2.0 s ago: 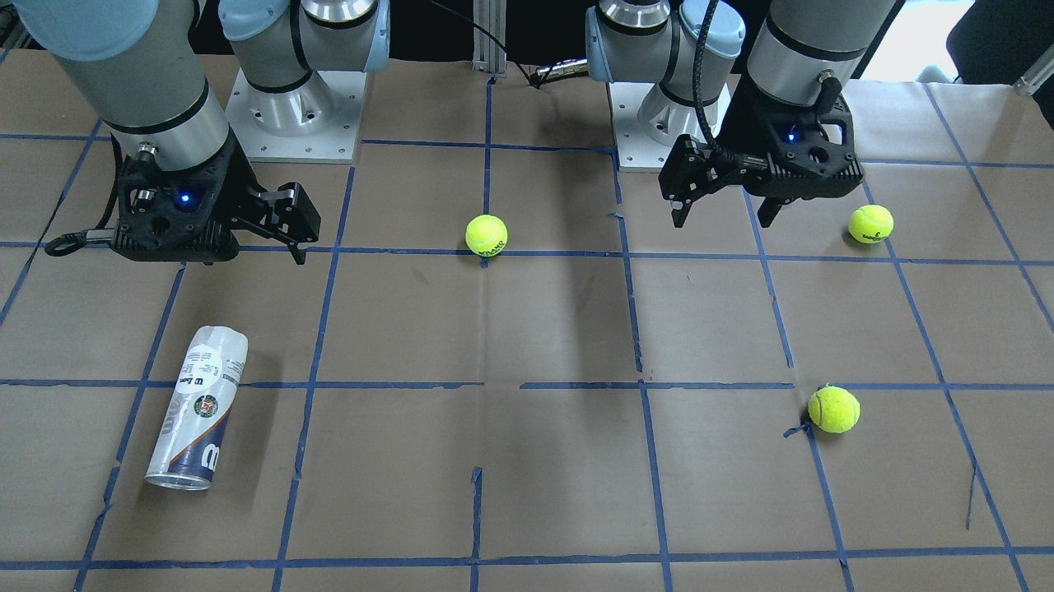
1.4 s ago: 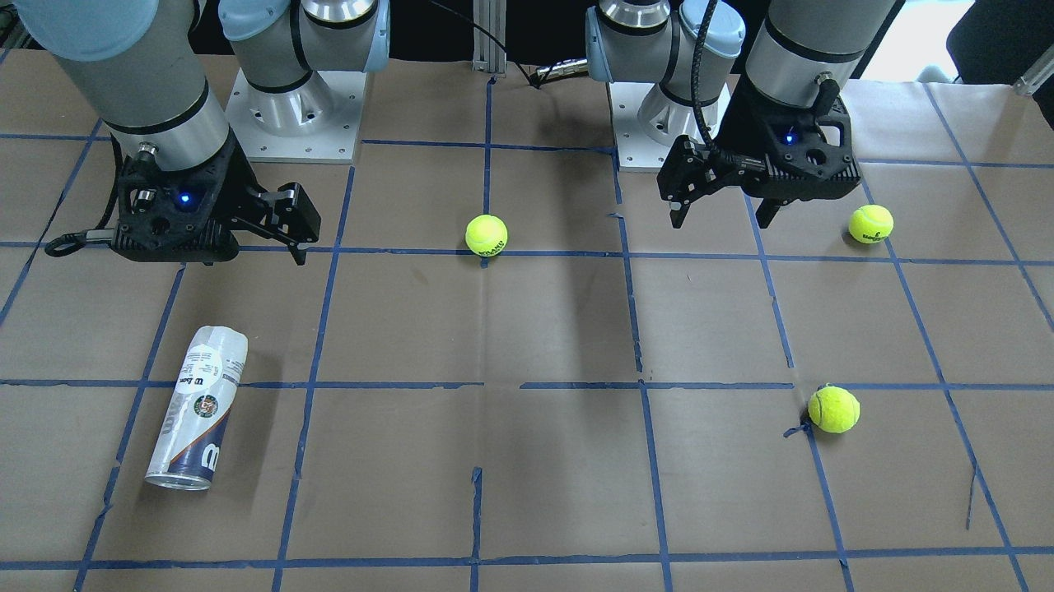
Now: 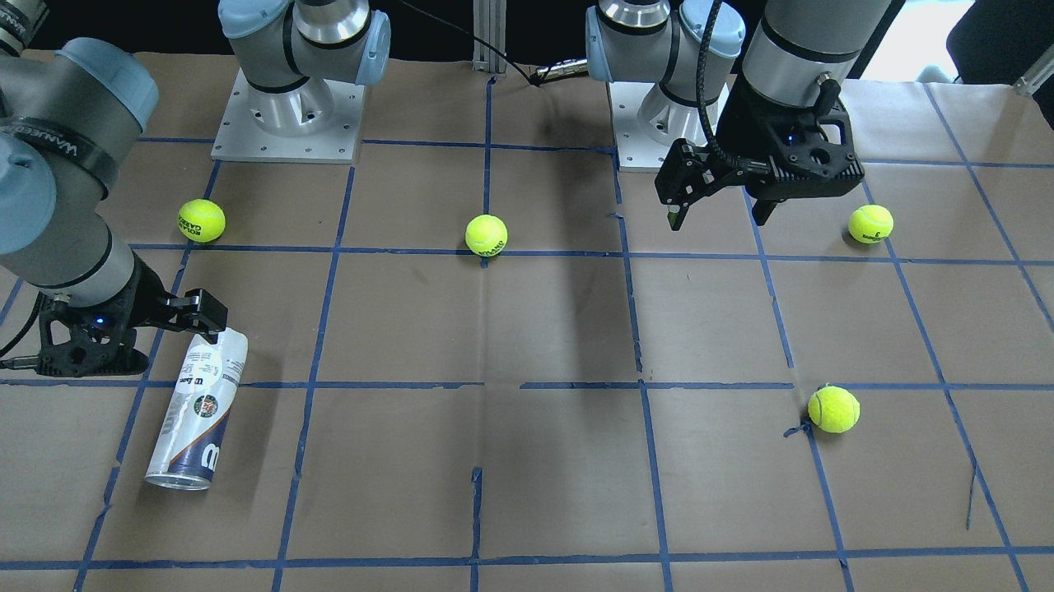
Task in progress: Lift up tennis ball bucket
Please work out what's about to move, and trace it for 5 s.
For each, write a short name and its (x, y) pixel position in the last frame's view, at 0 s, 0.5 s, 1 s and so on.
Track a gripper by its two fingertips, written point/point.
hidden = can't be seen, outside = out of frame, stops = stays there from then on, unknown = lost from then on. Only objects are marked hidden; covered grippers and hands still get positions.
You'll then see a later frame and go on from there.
white and blue tennis ball can: (198, 408) (198, 408) (198, 408) (199, 408) (232, 416) (289, 430) (346, 444) (373, 446) (410, 448) (448, 450) (456, 454)
robot's right gripper: (219, 339)/(144, 342) (225, 369)/(154, 370) (236, 390)/(170, 388) (240, 404)/(179, 401) (228, 410)/(187, 409) (251, 416)/(206, 433) (377, 414)/(349, 454) (452, 422)/(451, 467) (459, 425)/(466, 468) (455, 426)/(461, 472) (457, 423)/(463, 483)

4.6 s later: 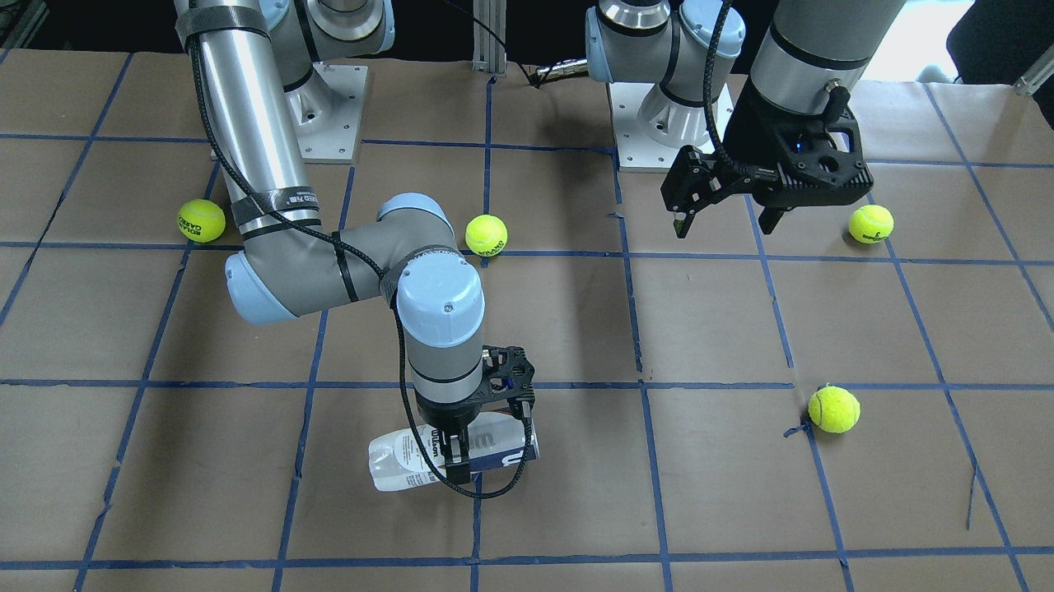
robot's left gripper: (761, 229)/(683, 233) (761, 230)/(683, 233) (763, 233)/(685, 237) (730, 286)/(663, 288) (671, 365)/(618, 369) (628, 390)/(576, 392) (607, 397)/(558, 397) (591, 407)/(545, 405) (566, 405)/(519, 404) (553, 427)/(508, 427) (536, 444)/(508, 443)
robot's right gripper: (456, 426)/(461, 473) (457, 423)/(464, 483) (449, 431)/(439, 495) (357, 411)/(293, 471) (276, 328)/(190, 362) (268, 293)/(182, 304) (277, 291)/(193, 288) (303, 284)/(219, 277) stops

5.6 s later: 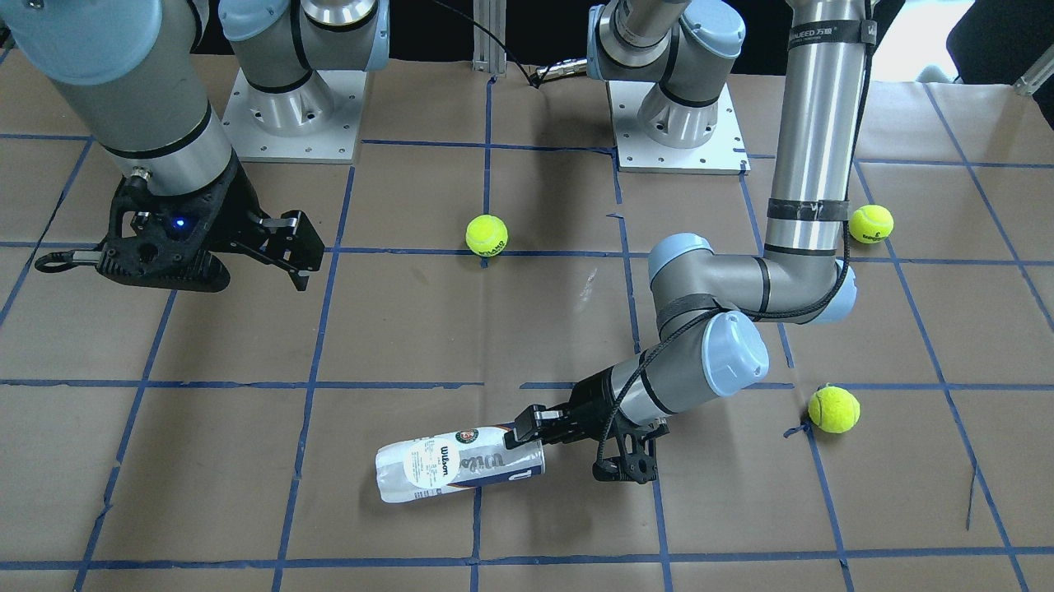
white and blue tennis ball can: (461, 462) (478, 451) (496, 439) (562, 442) (608, 444) stops
robot's left gripper: (508, 437)/(498, 436) (488, 420)/(485, 420) (520, 401)/(516, 401) (610, 403)/(605, 402) (592, 408)/(587, 407) (590, 404)/(561, 398) (651, 347)/(568, 335) (725, 229)/(642, 224) (719, 209)/(641, 208) stops

